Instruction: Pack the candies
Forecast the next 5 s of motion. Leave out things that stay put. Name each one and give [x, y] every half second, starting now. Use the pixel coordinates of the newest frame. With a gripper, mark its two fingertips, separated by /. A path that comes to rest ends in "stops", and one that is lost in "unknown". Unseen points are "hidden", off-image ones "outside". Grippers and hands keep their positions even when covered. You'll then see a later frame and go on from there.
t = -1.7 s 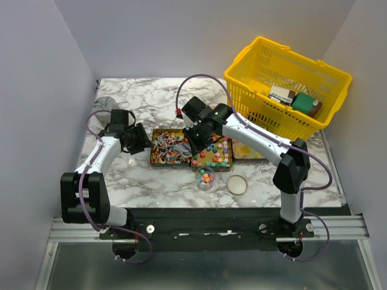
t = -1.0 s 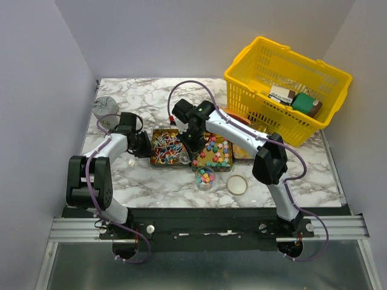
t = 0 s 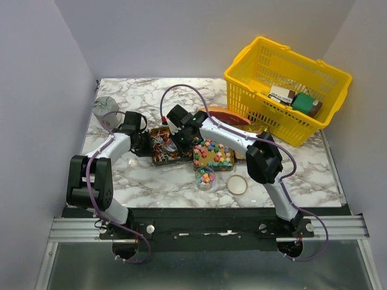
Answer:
metal scoop: [176, 146] [175, 145] [176, 145] [181, 143] [186, 140] [196, 143] [211, 156] [221, 178] [225, 185] [226, 185] [209, 170]
robot's left gripper: [155, 155]/[155, 155] [155, 155]/[155, 155] [156, 155]/[157, 155] [154, 154]/[159, 153] [148, 148]/[155, 146] [140, 143]/[156, 138] stops
robot's right gripper: [183, 155]/[184, 155] [180, 151]/[181, 151] [187, 154]/[187, 154] [188, 151]/[189, 151] [192, 148]/[192, 148] [204, 150]/[205, 150] [224, 172]/[224, 172] [230, 189]/[231, 188] [235, 195]/[235, 195] [237, 196]/[238, 195] [229, 182]/[229, 182]

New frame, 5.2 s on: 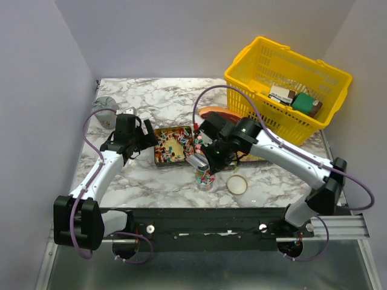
metal scoop: [203, 163] [180, 158] [181, 152] [176, 146] [172, 142] [175, 142] [181, 144] [187, 148] [199, 156] [216, 170] [225, 184]
robot's left gripper: [140, 145]/[157, 139] [145, 152]/[158, 148] [151, 154]/[158, 152] [156, 157]/[158, 156] [158, 157]/[158, 157] [155, 156]/[160, 155] [150, 151]/[159, 148] [145, 146]/[155, 143] stops
robot's right gripper: [213, 173]/[214, 172] [190, 166]/[190, 166] [190, 160]/[190, 159] [185, 155]/[185, 155] [180, 149]/[180, 149] [186, 153]/[186, 153] [190, 152]/[190, 152] [199, 157]/[199, 157] [210, 164]/[211, 163] [229, 184]/[230, 184] [236, 193]/[237, 192]

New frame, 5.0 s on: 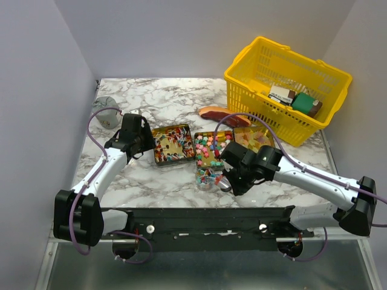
metal scoop: [226, 184] [229, 182] [239, 177] [272, 177] [280, 179] [279, 182] [279, 183] [280, 184] [277, 182] [277, 181] [281, 182]
round gold lid: hidden hidden [237, 185] [237, 185] [237, 185] [237, 185] [237, 185] [236, 185] [232, 183] [231, 173] [229, 163]
robot's left gripper: [145, 146]/[154, 143] [144, 146]/[154, 143] [144, 146]/[154, 143] [144, 146]/[154, 143] [144, 146]/[154, 143] [144, 146]/[154, 143] [141, 147]/[157, 142] [142, 147]/[160, 142] [146, 148]/[163, 143] [151, 148]/[167, 142] [189, 154]/[200, 154]
robot's right gripper: [236, 193]/[237, 192] [238, 193]/[239, 193] [250, 187]/[251, 187] [272, 179]/[273, 179] [280, 186]/[281, 186] [271, 182]/[273, 184] [255, 164]/[266, 169] [240, 177]/[250, 180] [242, 183]/[242, 183] [242, 177]/[242, 177] [238, 162]/[238, 162]

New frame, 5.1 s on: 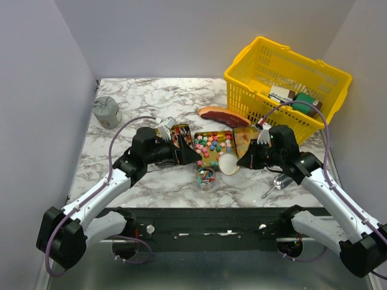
round gold lid: [229, 164] [215, 179] [212, 180] [209, 165] [206, 150] [207, 146] [207, 146] [203, 145] [202, 140] [213, 160] [217, 172]
robot's left gripper: [190, 155]/[201, 156] [201, 168]/[213, 172] [211, 176]/[213, 177] [210, 172]/[211, 172] [203, 147]/[203, 147] [205, 142]/[205, 143] [207, 143]/[207, 143] [206, 143]/[209, 145] [197, 142]/[213, 154] [181, 158]/[197, 167] [177, 171]/[193, 172]
robot's right gripper: [238, 163]/[238, 163] [222, 179]/[222, 179] [221, 176]/[221, 176] [226, 165]/[232, 164] [214, 137]/[224, 142] [205, 134]/[215, 141] [205, 136]/[210, 141] [202, 135]/[204, 139] [199, 131]/[199, 132] [214, 150]/[215, 151] [216, 165]/[216, 165]

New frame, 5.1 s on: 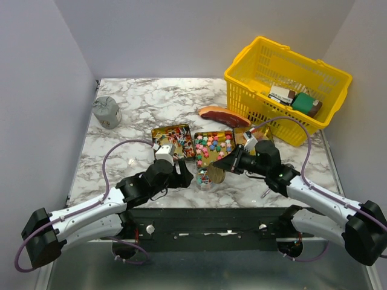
round gold lid: [216, 173] [213, 175] [213, 176] [213, 176] [214, 178] [214, 178] [212, 177] [210, 176] [208, 180] [208, 182] [206, 183]
robot's left gripper: [177, 174]/[192, 175] [186, 176]/[199, 177] [187, 175]/[201, 176] [188, 175]/[202, 176] [190, 175]/[203, 176] [193, 176]/[206, 177] [194, 177]/[206, 179] [195, 177]/[207, 179] [193, 179]/[205, 180] [189, 184]/[203, 184] [193, 185]/[201, 185]
robot's right gripper: [215, 164]/[215, 164] [213, 166]/[214, 167] [213, 167]/[214, 169] [212, 165]/[215, 168] [214, 172]/[218, 174] [214, 172]/[219, 175] [211, 170]/[216, 174] [209, 171]/[215, 174] [207, 175]/[214, 178] [208, 177]/[216, 180] [208, 179]/[216, 182]

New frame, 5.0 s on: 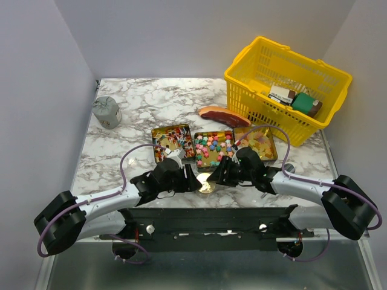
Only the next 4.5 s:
robot's left gripper: [193, 185]/[202, 184] [194, 184]/[201, 184] [198, 182]/[202, 182] [198, 180]/[204, 180] [199, 179]/[205, 179] [196, 179]/[203, 180] [188, 180]/[201, 182] [188, 186]/[200, 189] [190, 193]/[199, 195] [196, 190]/[203, 192]
robot's right gripper: [208, 179]/[215, 182] [208, 179]/[215, 182] [209, 178]/[217, 180] [214, 179]/[220, 179] [216, 179]/[219, 179] [215, 182]/[224, 182] [211, 189]/[220, 187] [206, 191]/[214, 189] [206, 189]/[213, 188] [210, 186]/[216, 186]

